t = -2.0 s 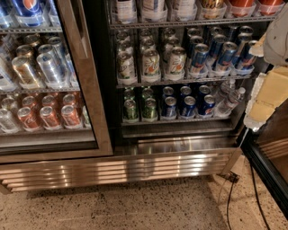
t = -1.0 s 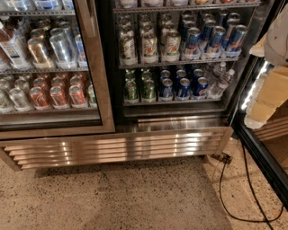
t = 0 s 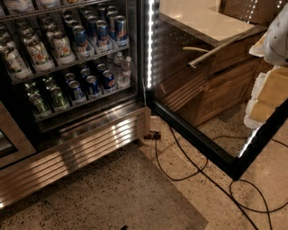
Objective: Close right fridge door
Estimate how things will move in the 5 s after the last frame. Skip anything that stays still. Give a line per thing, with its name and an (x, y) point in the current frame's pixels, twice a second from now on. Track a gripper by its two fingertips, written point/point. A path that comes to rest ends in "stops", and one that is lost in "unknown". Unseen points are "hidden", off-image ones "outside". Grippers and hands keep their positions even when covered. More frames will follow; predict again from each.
glass fridge door with steel frame: (217, 77) (214, 71) (193, 69) (162, 68) (131, 67) (105, 72) (104, 79) (120, 82) (125, 84) stops
robot gripper with yellow fingers: (252, 126)/(251, 52) (252, 126)/(250, 52) (252, 126)/(251, 52) (252, 126)/(251, 52) (252, 126)/(252, 52) (252, 125)/(251, 52) (252, 125)/(251, 52) (252, 126)/(251, 52) (243, 102)/(242, 59) (231, 75)/(231, 65) (232, 71)/(232, 63)

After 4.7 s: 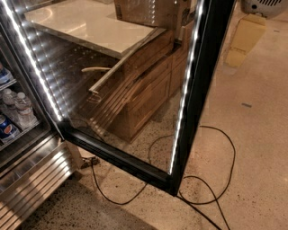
glass fridge door with steel frame: (125, 84) (125, 84) (125, 84) (125, 84) (124, 84) (176, 93) (177, 94) (173, 92) (198, 79) (215, 71) (215, 71)
robot gripper with yellow fingers: (228, 73)/(230, 64) (233, 71)/(234, 62) (234, 66)/(235, 60) (229, 62)/(229, 56) (213, 58)/(214, 53) (203, 72)/(203, 67) stops

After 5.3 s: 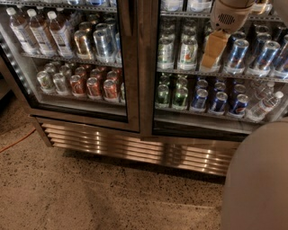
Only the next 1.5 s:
robot gripper with yellow fingers: (205, 72)/(203, 68) (209, 66)/(207, 62) (212, 62)/(209, 59) (212, 62)/(210, 58)

